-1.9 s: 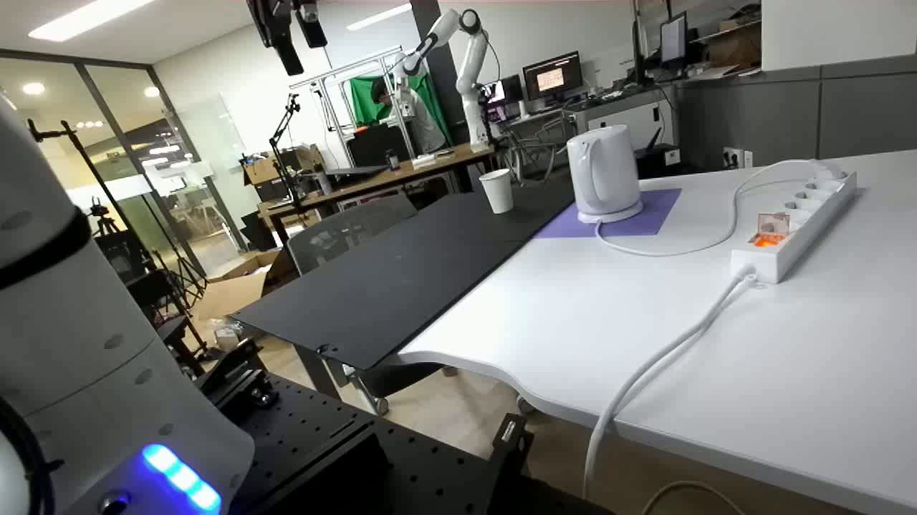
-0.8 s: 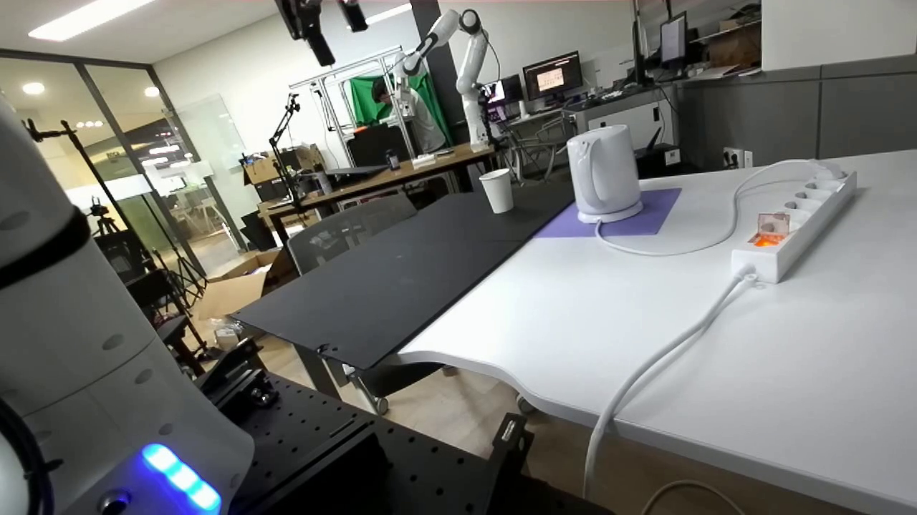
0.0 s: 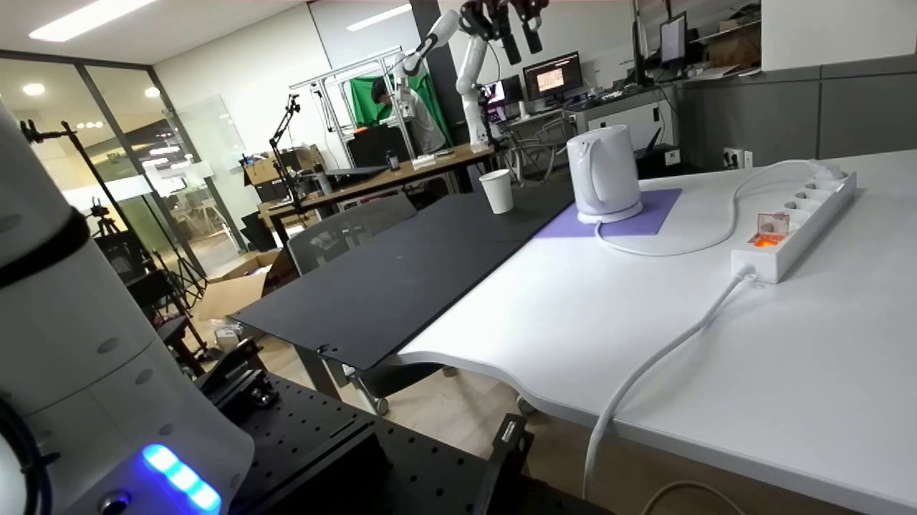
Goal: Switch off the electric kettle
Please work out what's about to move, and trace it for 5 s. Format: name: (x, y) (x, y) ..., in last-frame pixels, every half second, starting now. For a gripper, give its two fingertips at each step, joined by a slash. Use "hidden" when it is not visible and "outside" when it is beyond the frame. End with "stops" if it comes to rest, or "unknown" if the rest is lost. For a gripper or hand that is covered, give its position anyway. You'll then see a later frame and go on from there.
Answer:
gripper: (539, 50)/(518, 61) (555, 78)/(555, 78) (560, 83)/(559, 83) (560, 86)/(559, 86) (574, 111)/(573, 111) (571, 140)/(571, 140) (574, 143)/(573, 143) (580, 144)/(580, 144) stops

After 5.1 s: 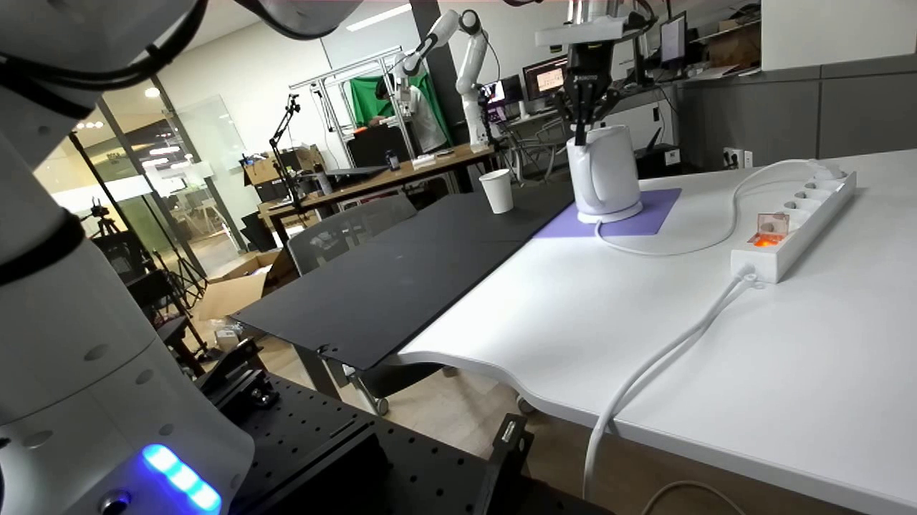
gripper: (581, 146)/(580, 146) (580, 147)/(580, 147) (578, 142)/(577, 142) (576, 136)/(576, 136) (582, 101)/(582, 101) (597, 50)/(596, 50) (600, 45)/(600, 46) (598, 47)/(598, 48) (592, 81)/(591, 81) (586, 110)/(586, 111) (577, 134)/(577, 134)

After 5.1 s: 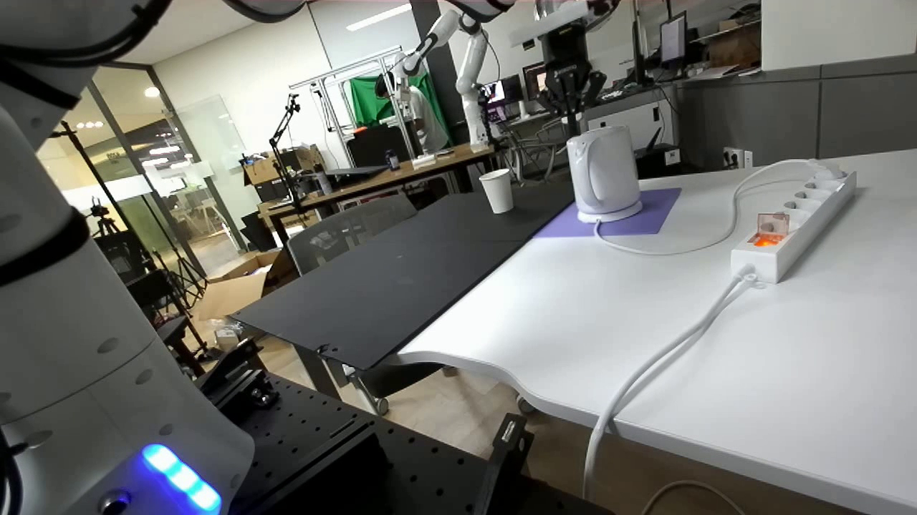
gripper: (576, 136)/(576, 136) (577, 140)/(576, 140) (570, 134)/(570, 134) (572, 142)/(572, 142) stops

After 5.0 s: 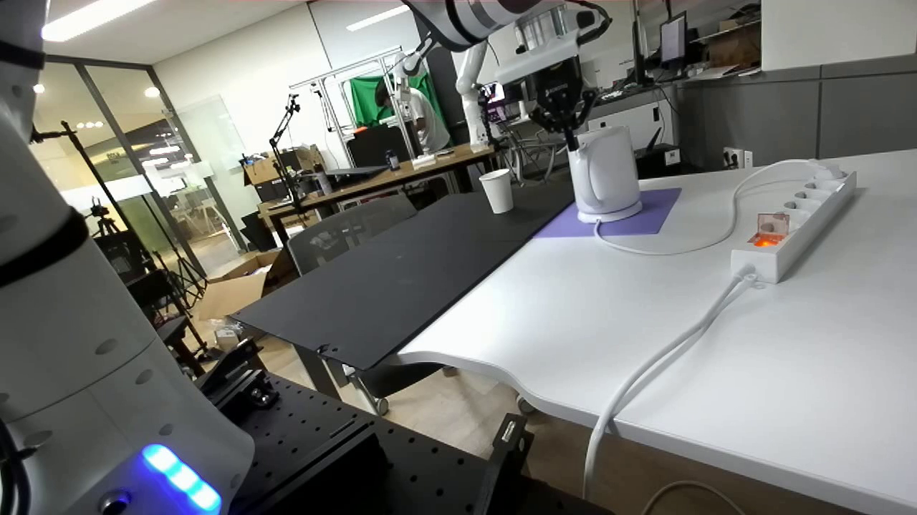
gripper: (575, 149)/(575, 149) (577, 151)/(577, 151) (578, 154)/(578, 155) (574, 156)/(574, 156) (575, 151)/(575, 151) (576, 148)/(576, 148) (578, 151)/(578, 151) (579, 152)/(579, 152) (581, 156)/(580, 156) (580, 147)/(580, 147) (579, 101)/(579, 102)

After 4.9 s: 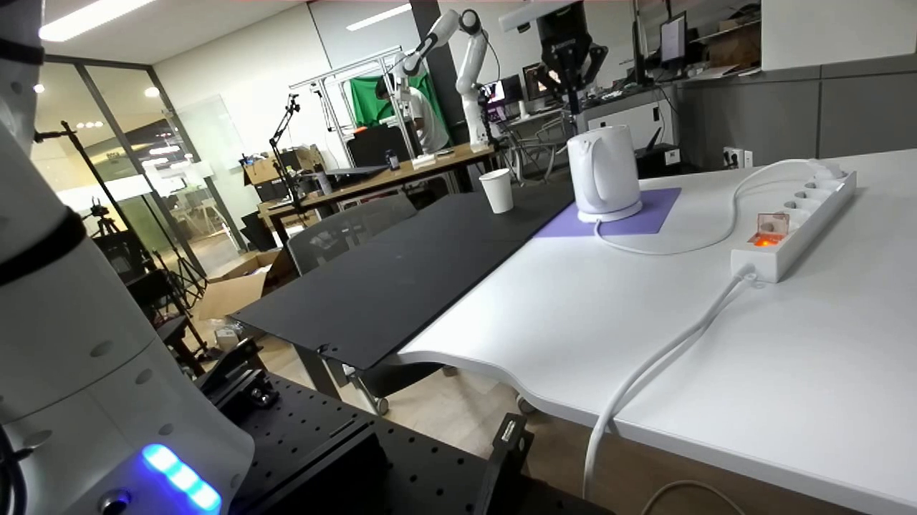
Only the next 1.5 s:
gripper: (579, 113)/(578, 113) (582, 90)/(581, 91) (594, 81)/(571, 90) (606, 68)/(560, 88)

